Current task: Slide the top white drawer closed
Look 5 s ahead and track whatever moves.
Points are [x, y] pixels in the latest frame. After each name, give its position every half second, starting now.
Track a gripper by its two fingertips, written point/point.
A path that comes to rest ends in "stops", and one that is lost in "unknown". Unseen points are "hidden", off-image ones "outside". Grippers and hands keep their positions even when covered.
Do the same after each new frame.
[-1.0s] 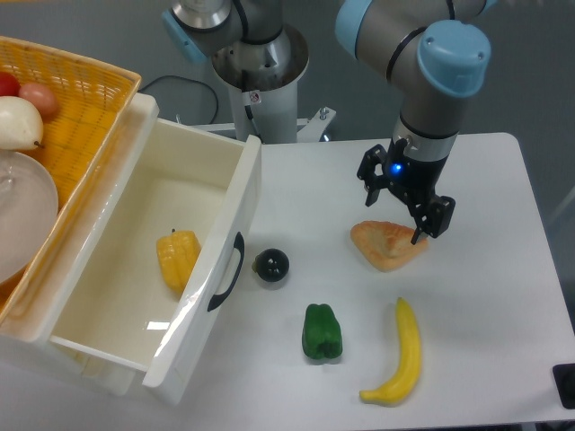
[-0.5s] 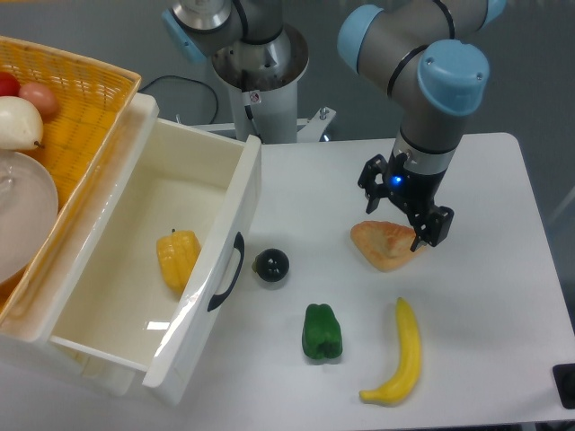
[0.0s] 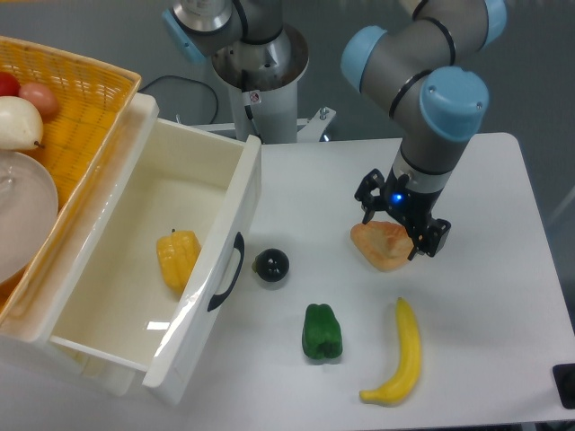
white drawer with black handle: [162, 255] [162, 255] [162, 255] [162, 255] [162, 255] [162, 255] [162, 255] [156, 254] [145, 253] [139, 251] [132, 247]
yellow bell pepper: [179, 260] [179, 260] [179, 260] [179, 260] [179, 260] [179, 260] [179, 260] [174, 260] [163, 258] [156, 255] [148, 252]
gripper: [410, 255]/[368, 223] [420, 268]/[374, 241] [387, 282]/[336, 265] [355, 292]/[305, 277] [334, 300]/[284, 285] [321, 306]/[270, 291] [314, 308]/[264, 292] [308, 307]/[259, 291] [291, 307]/[242, 289] [287, 307]/[238, 288] [278, 304]/[229, 284]

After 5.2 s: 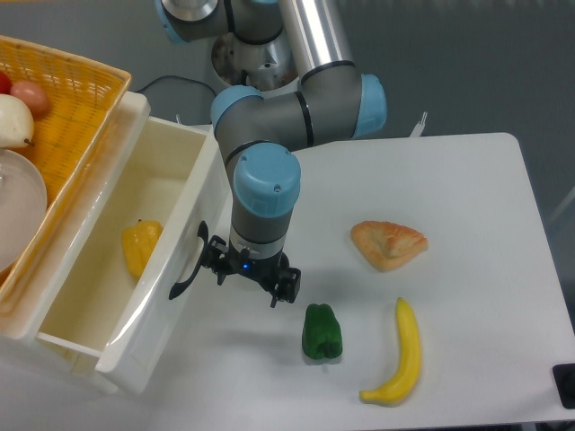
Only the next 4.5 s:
white drawer with black handle: [128, 245] [115, 241] [103, 236] [91, 233] [82, 231] [79, 231] stops
yellow bell pepper: [144, 251] [131, 246] [118, 242] [105, 239] hidden hidden hidden hidden hidden hidden
gripper: [273, 301]/[224, 281] [258, 298]/[210, 277] [247, 294]/[199, 271] [231, 293]/[185, 269] [222, 290]/[176, 265] [218, 289]/[172, 263] [213, 288]/[168, 262] [212, 284]/[166, 258] [237, 287]/[189, 262] [283, 292]/[235, 267]

